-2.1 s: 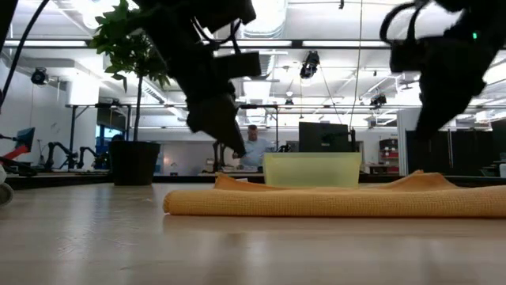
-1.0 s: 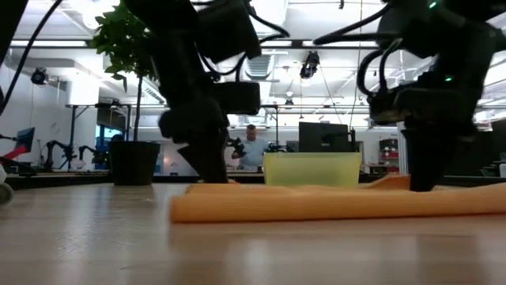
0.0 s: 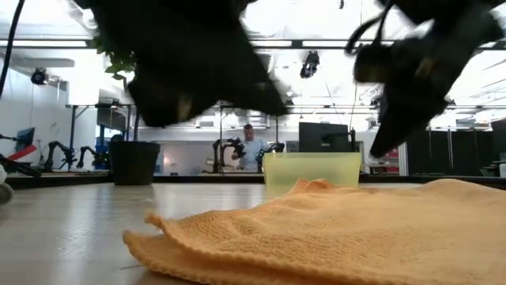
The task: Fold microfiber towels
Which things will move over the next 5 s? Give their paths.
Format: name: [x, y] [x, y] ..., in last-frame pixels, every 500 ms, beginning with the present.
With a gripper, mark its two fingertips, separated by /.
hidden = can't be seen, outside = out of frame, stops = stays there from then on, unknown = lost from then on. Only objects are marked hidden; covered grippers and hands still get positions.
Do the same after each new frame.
orange microfiber towel: [352, 234] [352, 234] [358, 228] [364, 222] stops
robot's left gripper: [301, 75]/[301, 75] [314, 135]/[314, 135] [310, 158]/[310, 158] [281, 178]/[281, 178] [232, 107]/[232, 107] [129, 24]/[121, 21] [217, 49]/[132, 57] [249, 167]/[157, 201] [195, 223]/[162, 235] [219, 174]/[203, 180] [246, 147]/[189, 175]
robot's right gripper: [374, 157]/[374, 157] [443, 117]/[443, 117] outside [449, 169]/[449, 169] [407, 55]/[407, 55] [434, 90]/[434, 90] [497, 100]/[497, 100] outside outside outside outside

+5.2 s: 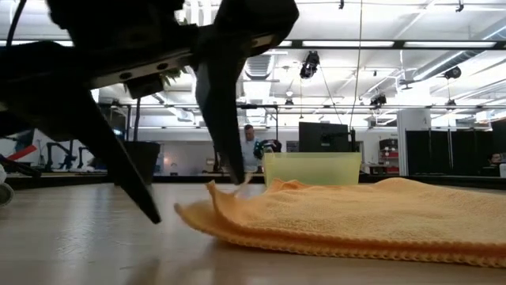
orange microfiber towel: [365, 220] [366, 220] [367, 221] [369, 221] [370, 221] [375, 222] [365, 196] [318, 125] [312, 119] [333, 134] [350, 151]
robot's left gripper: [249, 145]/[179, 176] [265, 153]/[201, 187] [254, 184]/[221, 203] [235, 200]/[234, 201] [232, 202]/[232, 202] [229, 205]/[229, 205] [205, 197]/[205, 197] [88, 21]/[88, 21] outside [187, 20]/[187, 20] [233, 94]/[233, 94]

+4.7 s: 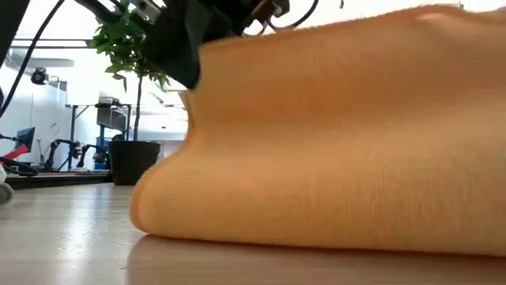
orange microfiber towel: [344, 139] [355, 159] [365, 179] [373, 194] [377, 201] [379, 206] stops
robot's left gripper: [203, 54]/[203, 54] [244, 107]/[244, 107] [261, 143]/[261, 143] [280, 146]/[280, 146] [279, 152]/[274, 152] [282, 145]/[276, 142] [294, 128]/[287, 124] [244, 179]/[243, 179] [239, 184]/[238, 184] stops
robot's right gripper: outside outside [470, 152]/[470, 153] [481, 177]/[481, 177] [484, 184]/[486, 191] [438, 110]/[443, 128] [439, 78]/[438, 91] outside/[472, 126] outside/[419, 162] outside/[425, 175] outside/[440, 214]

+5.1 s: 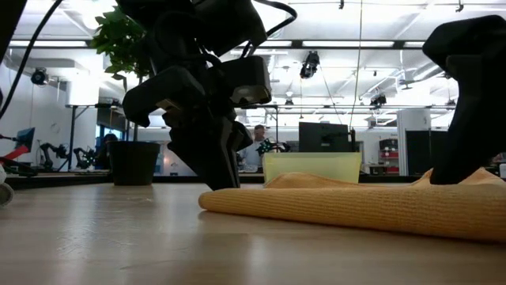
orange microfiber towel: [376, 205] [373, 204] [376, 197] [378, 183] [374, 165] [370, 146] [359, 140] [348, 133] [308, 120] [285, 106] [284, 105]
robot's left gripper: [239, 184]/[238, 184] [239, 184]/[238, 184] [239, 184]/[238, 183] [266, 148]/[263, 146] [305, 62]/[294, 36] [314, 87]/[306, 67] [309, 107]/[304, 97] [302, 72]/[302, 72] [276, 59]/[276, 59] [277, 49]/[277, 49] [281, 54]/[281, 54]
robot's right gripper: outside/[434, 210] [502, 267]/[444, 219] [495, 231]/[491, 229] [489, 152]/[489, 152] [433, 114]/[433, 114] [380, 76]/[380, 76] [376, 59]/[376, 59] [375, 27]/[374, 29] outside outside/[306, 6] [274, 10]/[285, 27]

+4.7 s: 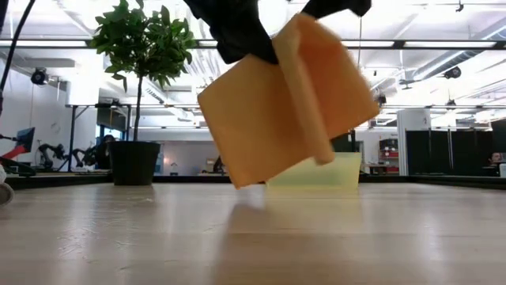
orange microfiber towel: [285, 103] [283, 106] [290, 96] [303, 76] [295, 81] [285, 86] [286, 68] [287, 63] [286, 70] [280, 74] [275, 86]
robot's left gripper: [281, 47]/[281, 47] [284, 51]/[284, 51] [291, 40]/[291, 40] [305, 11]/[305, 11] [295, 16]/[295, 16] [281, 23]/[281, 23] outside outside outside outside [269, 1]/[269, 1]
robot's right gripper: [288, 1]/[298, 23] [272, 19]/[284, 35] [274, 14]/[283, 30] [286, 29]/[296, 37] [323, 47]/[330, 51] [329, 14]/[335, 23] outside outside/[282, 5] outside/[283, 28] [312, 1]/[304, 23] [321, 24]/[320, 29]

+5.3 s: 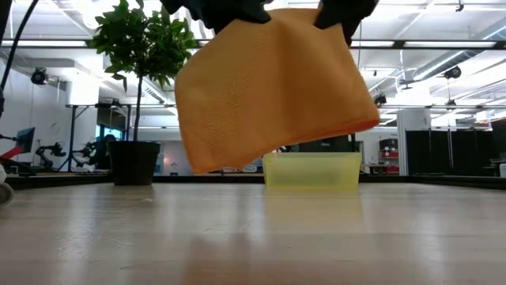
orange microfiber towel: [273, 91] [289, 91] [304, 95] [309, 107] [304, 117] [305, 128] [305, 134] [304, 136] [265, 105] [253, 142] [265, 166]
robot's left gripper: [270, 4]/[270, 4] [264, 36]/[263, 26] [259, 60]/[259, 59] [271, 68]/[271, 68] [274, 82]/[274, 82] [277, 93]/[277, 93] [283, 98]/[283, 98] [278, 101]/[278, 101] [240, 72]/[240, 72] [236, 98]/[236, 97] [232, 103]/[236, 96]
robot's right gripper: [319, 30]/[319, 30] [326, 31]/[326, 31] [333, 36]/[333, 36] [338, 73]/[338, 73] [337, 97]/[337, 97] [332, 101]/[332, 101] [328, 117]/[328, 117] [323, 112]/[323, 112] [284, 75]/[284, 75] [275, 122]/[275, 122] [300, 148]/[300, 148]

